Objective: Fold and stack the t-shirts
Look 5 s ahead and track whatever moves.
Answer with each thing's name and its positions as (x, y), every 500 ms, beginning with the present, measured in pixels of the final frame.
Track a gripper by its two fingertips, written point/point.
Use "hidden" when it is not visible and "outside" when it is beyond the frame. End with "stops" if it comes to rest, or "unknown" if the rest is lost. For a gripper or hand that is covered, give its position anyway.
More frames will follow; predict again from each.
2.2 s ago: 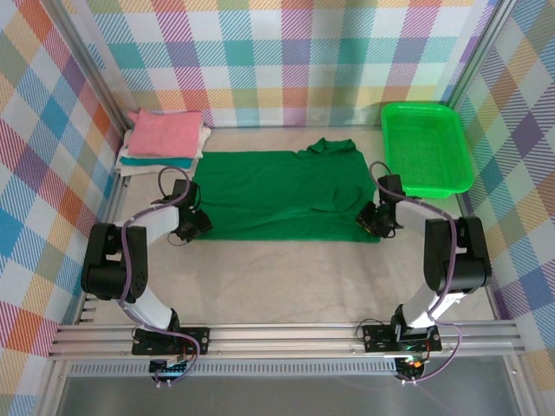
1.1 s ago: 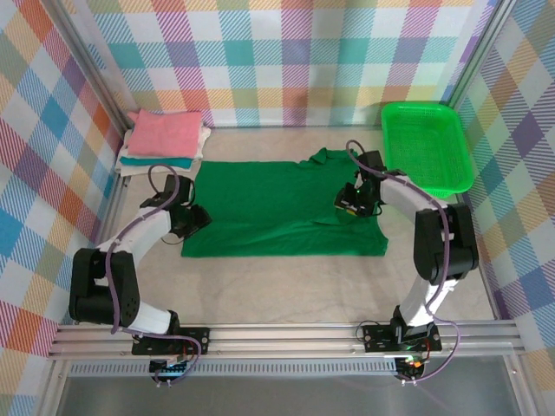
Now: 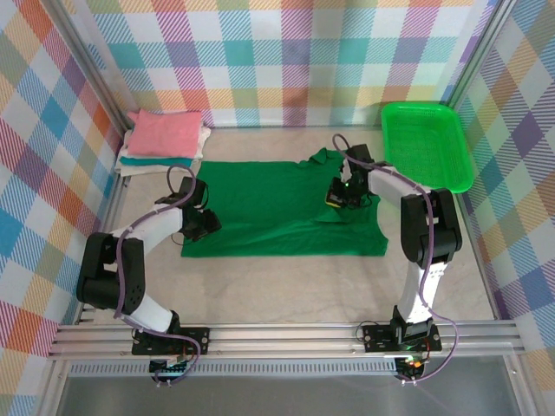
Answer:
robot's right gripper: (328, 202)/(328, 202) (319, 187)/(324, 188) (331, 187)/(339, 190) (360, 227)/(370, 231) (369, 241)/(371, 242) (383, 241)/(383, 241) (368, 243)/(370, 244) (378, 247)/(382, 249) (356, 215)/(365, 220) (344, 208)/(348, 210) (341, 187)/(344, 190)

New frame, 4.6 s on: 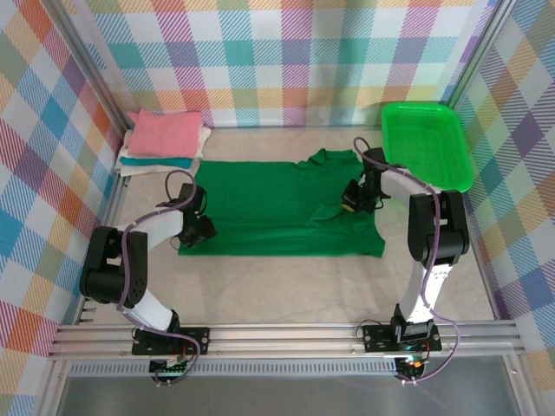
green t-shirt: (283, 207) (283, 207) (283, 207) (283, 207) (288, 224) stops
robot's left gripper: (197, 240)/(209, 235) (197, 240)/(209, 234) (197, 235)/(209, 230) (198, 238)/(209, 232) (200, 258)/(211, 250) (188, 177)/(201, 168) (195, 177)/(210, 172) (201, 177)/(207, 175) (209, 175)/(210, 175) (207, 162)/(207, 162) (209, 169)/(209, 169)
robot's right gripper: (344, 206)/(345, 206) (339, 185)/(344, 188) (339, 199)/(343, 202) (342, 223)/(344, 225) (346, 239)/(351, 242) (337, 155)/(345, 159) (331, 149)/(338, 154) (331, 158)/(338, 163) (333, 145)/(341, 150) (329, 162)/(337, 167) (323, 167)/(330, 172)

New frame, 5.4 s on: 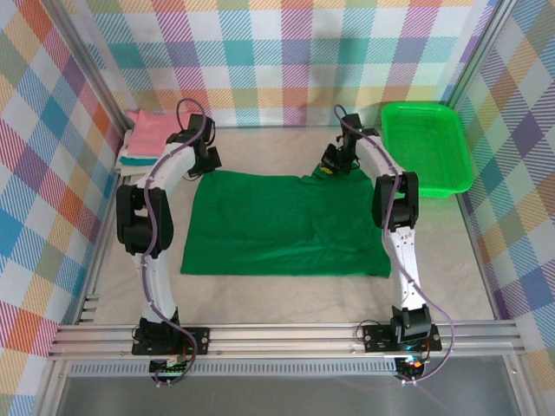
green t-shirt: (288, 223) (287, 221) (288, 226) (290, 231) stops
robot's left gripper: (207, 168)/(207, 168) (200, 170)/(200, 170) (193, 183)/(193, 183) (188, 190)/(189, 190) (187, 213)/(187, 213) (188, 216)/(188, 216) (188, 216)/(188, 216) (188, 210)/(188, 210) (189, 190)/(189, 190) (191, 189)/(191, 189) (193, 193)/(193, 193)
robot's right gripper: (323, 169)/(324, 169) (336, 154)/(337, 154) (344, 166)/(344, 166) (350, 168)/(351, 169) (345, 194)/(353, 198) (342, 195)/(349, 200) (344, 198)/(345, 199) (349, 184)/(349, 185) (353, 163)/(354, 163) (348, 173)/(356, 179) (348, 195)/(352, 198)

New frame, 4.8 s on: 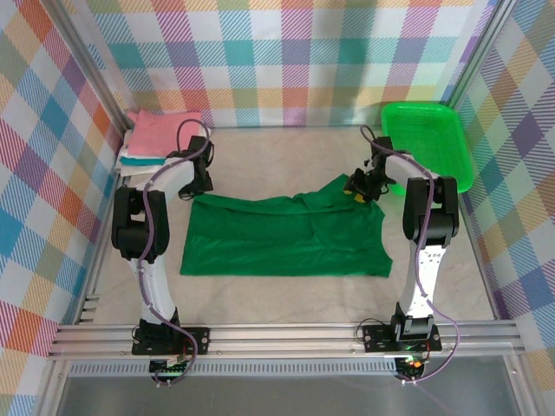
green t-shirt: (290, 233) (290, 233) (290, 233) (290, 233) (290, 233) (290, 230) (290, 221) (290, 217) (289, 219) (287, 222) (287, 227)
robot's left gripper: (192, 192)/(192, 192) (193, 193)/(193, 193) (193, 194)/(193, 194) (194, 194)/(194, 194) (194, 194)/(195, 194) (195, 194)/(195, 194) (196, 185)/(196, 185) (199, 169)/(199, 169) (191, 183)/(191, 183) (188, 183)/(188, 183) (184, 194)/(185, 194)
robot's right gripper: (347, 192)/(355, 198) (348, 196)/(351, 197) (349, 192)/(352, 194) (348, 190)/(354, 194) (348, 195)/(348, 195) (351, 186)/(351, 186) (359, 153)/(359, 153) (360, 134)/(361, 134) (363, 157)/(364, 158) (368, 165)/(368, 166) (370, 185)/(370, 185)

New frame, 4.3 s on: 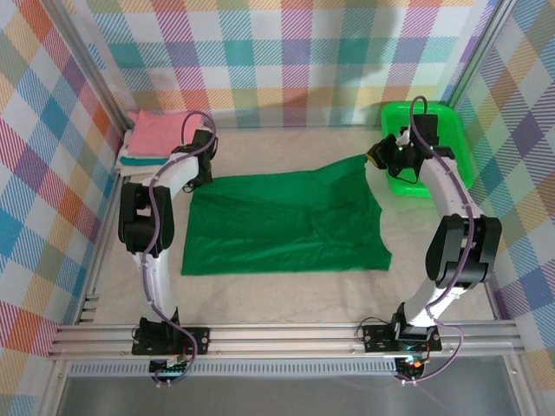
green t-shirt: (287, 220) (287, 225) (287, 229) (287, 232) (287, 229) (287, 225) (287, 222) (287, 222) (274, 220) stops
robot's left gripper: (188, 181)/(189, 181) (184, 191)/(185, 191) (175, 215)/(184, 214) (194, 199)/(203, 198) (203, 207)/(212, 207) (199, 233)/(206, 232) (198, 234)/(205, 231) (212, 228)/(221, 227) (203, 235)/(212, 233) (220, 265)/(229, 263) (232, 236)/(240, 235)
robot's right gripper: (369, 155)/(369, 155) (369, 183)/(369, 183) (367, 202)/(371, 210) (351, 185)/(358, 192) (328, 211)/(335, 215) (323, 204)/(329, 209) (332, 172)/(338, 177) (312, 200)/(320, 204) (312, 191)/(318, 195) (296, 152)/(303, 155) (300, 148)/(308, 154)

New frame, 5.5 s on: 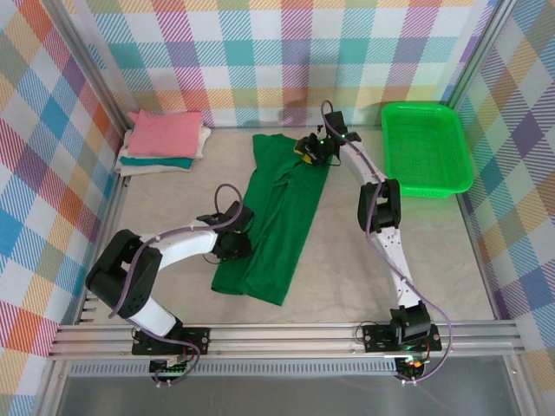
robot's left gripper: (236, 253)/(245, 252) (228, 260)/(237, 258) (224, 255)/(232, 254) (221, 255)/(229, 253) (217, 256)/(225, 254) stops
robot's right gripper: (295, 151)/(302, 157) (290, 146)/(295, 151) (290, 151)/(290, 151) (291, 137)/(292, 137) (295, 146)/(299, 150) (297, 151)/(302, 156) (295, 157)/(298, 160) (295, 157)/(296, 157) (296, 155)/(303, 161) (290, 161)/(291, 161) (294, 154)/(295, 154)

